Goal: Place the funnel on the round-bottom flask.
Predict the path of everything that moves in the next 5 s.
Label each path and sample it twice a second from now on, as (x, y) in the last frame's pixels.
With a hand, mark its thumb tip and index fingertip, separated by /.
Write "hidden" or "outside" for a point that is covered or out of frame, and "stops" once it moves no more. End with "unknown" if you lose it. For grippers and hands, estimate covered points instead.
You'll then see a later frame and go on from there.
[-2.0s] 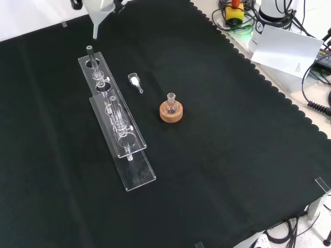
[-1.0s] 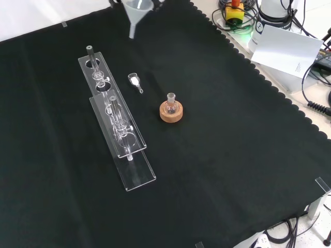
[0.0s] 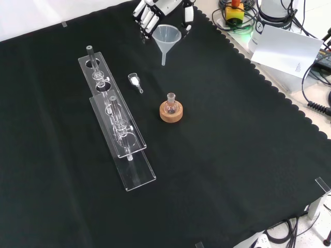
translucent plastic funnel: (167, 39) (168, 49) (169, 58) (170, 63) (174, 70) (178, 73) (177, 71) (176, 70) (175, 72) (173, 74) (172, 74)
white five-fingered robot hand: (184, 37)/(149, 34) (185, 44)/(152, 45) (186, 53)/(152, 56) (187, 58)/(154, 63) (191, 64)/(158, 71) (195, 67)/(162, 75) (193, 65)/(160, 73) (192, 65)/(159, 72) (191, 66)/(158, 73) (189, 69)/(157, 76) (188, 68)/(156, 75)

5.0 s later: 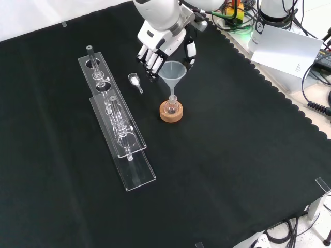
white five-fingered robot hand: (188, 68)/(156, 75) (189, 67)/(157, 74) (188, 67)/(156, 74) (188, 67)/(155, 74) (187, 67)/(154, 74) (188, 67)/(155, 75) (189, 69)/(156, 76) (188, 71)/(156, 79) (187, 73)/(155, 81) stops

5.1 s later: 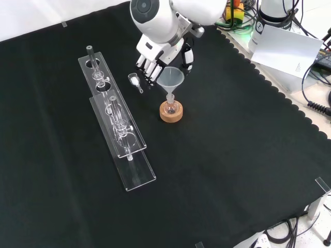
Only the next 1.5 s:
translucent plastic funnel: (170, 80) (169, 82) (169, 85) (168, 87)
white five-fingered robot hand: (186, 73)/(154, 83) (186, 71)/(150, 80) (186, 69)/(147, 78) (187, 67)/(144, 75)

